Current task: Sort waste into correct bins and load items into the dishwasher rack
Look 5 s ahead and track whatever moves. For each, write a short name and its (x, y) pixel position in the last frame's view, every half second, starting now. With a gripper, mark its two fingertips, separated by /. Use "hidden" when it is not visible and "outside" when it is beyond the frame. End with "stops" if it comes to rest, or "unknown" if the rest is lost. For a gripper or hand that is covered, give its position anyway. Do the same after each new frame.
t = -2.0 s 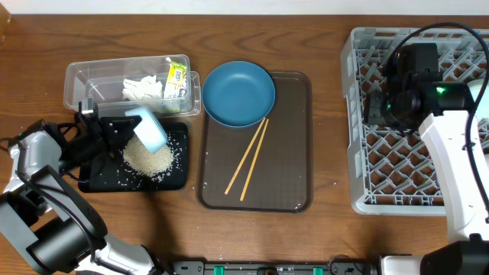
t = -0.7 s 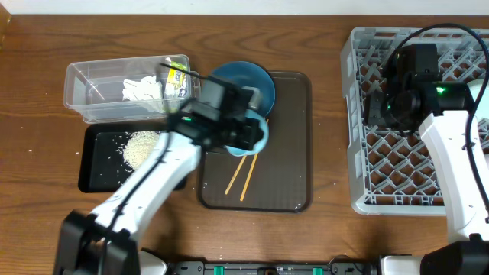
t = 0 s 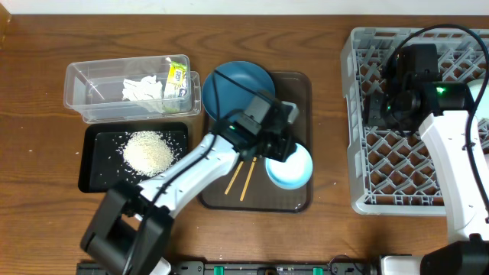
small light blue bowl: (289, 166) (290, 169) (290, 171) (290, 172) (290, 172) (289, 172) (289, 174) (288, 173) (308, 131) (415, 66) hidden
robot's left gripper: (289, 145)/(296, 148) (197, 146)/(208, 143) (161, 154)/(177, 146) stops
robot's right gripper: (364, 115)/(387, 118) (337, 118)/(360, 119) (303, 158)/(321, 155) (302, 171)/(315, 169) (309, 172)/(314, 172) (310, 172)/(311, 172) (310, 172)/(310, 172) (309, 172)/(309, 172) (325, 129)/(325, 129) (444, 66)/(444, 66) outside

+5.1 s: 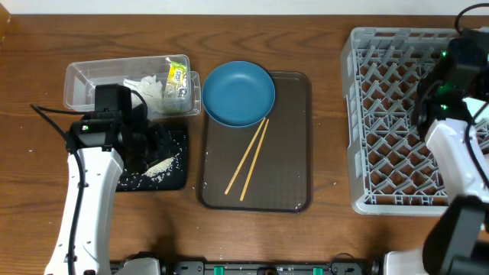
small light blue bowl: hidden (475, 76) (465, 82) (456, 90) (446, 98) hidden (429, 108) stops
dark blue plate: (238, 94) (238, 94) (238, 94) (238, 94) (238, 94) (238, 94) (238, 94) (238, 94) (240, 102) (283, 73) (371, 30)
robot's right gripper: outside (487, 86)/(487, 86) (476, 87)/(476, 87) (475, 92)/(475, 92) (463, 115)/(463, 115) (441, 97)/(462, 97) (321, 86)/(340, 84) (270, 100)/(284, 100) (272, 104)/(276, 105) (299, 86)/(299, 86) (425, 34)/(425, 34)

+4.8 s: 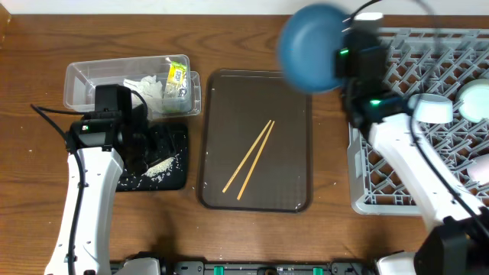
dark blue plate: (319, 47) (387, 33) (410, 38) (431, 43) (432, 45) (423, 52) (412, 57) (400, 59) (381, 67) (371, 74) (371, 74)
robot's right gripper: (369, 43)/(369, 43) outside outside (452, 47)/(452, 47) (454, 33)/(454, 33) (443, 35)/(443, 35) (422, 62)/(427, 60) (396, 88)/(410, 84) (375, 91)/(397, 89) (358, 96)/(379, 93) (336, 100)/(355, 97)

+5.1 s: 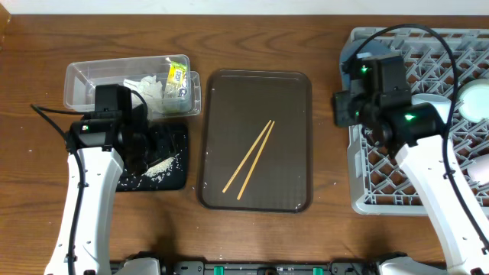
wooden chopstick: (256, 160) (256, 160) (256, 160) (256, 160) (261, 162) (274, 162) (288, 153) (308, 141) (356, 141) (393, 142) (398, 149)
robot's right gripper: (330, 103)/(348, 100) (256, 152)/(272, 150) (254, 173)/(268, 172) (255, 170)/(269, 168) (250, 164)/(265, 163) (269, 171)/(272, 170) (292, 159)/(292, 159) (305, 136)/(305, 136) (361, 142)/(361, 142) (395, 144)/(395, 144) (401, 152)/(401, 152)

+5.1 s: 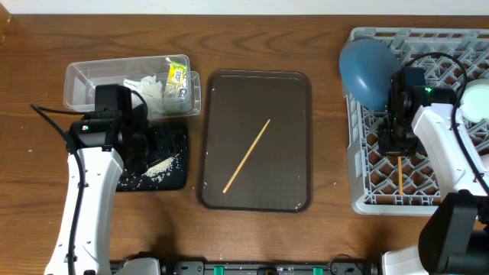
wooden chopstick: (399, 150) (379, 153) stops
wooden chopstick: (247, 156) (247, 156) (247, 156) (247, 156) (247, 156) (275, 161) (297, 152) (342, 146) (387, 140) (395, 142) (393, 145)
robot's right gripper: (400, 153)/(400, 153) (394, 151)/(405, 151) (373, 116)/(386, 117) (269, 124)/(283, 120) (244, 155)/(259, 151) (275, 157)/(275, 157) (297, 148)/(297, 148) (357, 120)/(357, 120) (397, 129)/(397, 129) (389, 137)/(397, 137) (387, 122)/(402, 123)

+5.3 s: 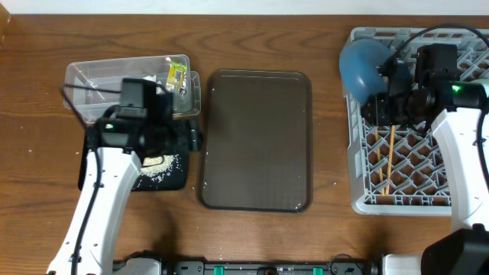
robot's left gripper: (177, 138)/(205, 136) (174, 159)/(205, 160) (152, 156)/(191, 161) (147, 161)/(188, 166) stops
robot's right gripper: (359, 111)/(373, 111) (363, 126)/(377, 126) (364, 137)/(398, 136) (360, 164)/(403, 162) (359, 171)/(400, 171) (359, 178)/(401, 177) (357, 166)/(399, 162) (360, 156)/(405, 151) (356, 160)/(399, 155) (348, 162)/(390, 154) (348, 162)/(390, 154)

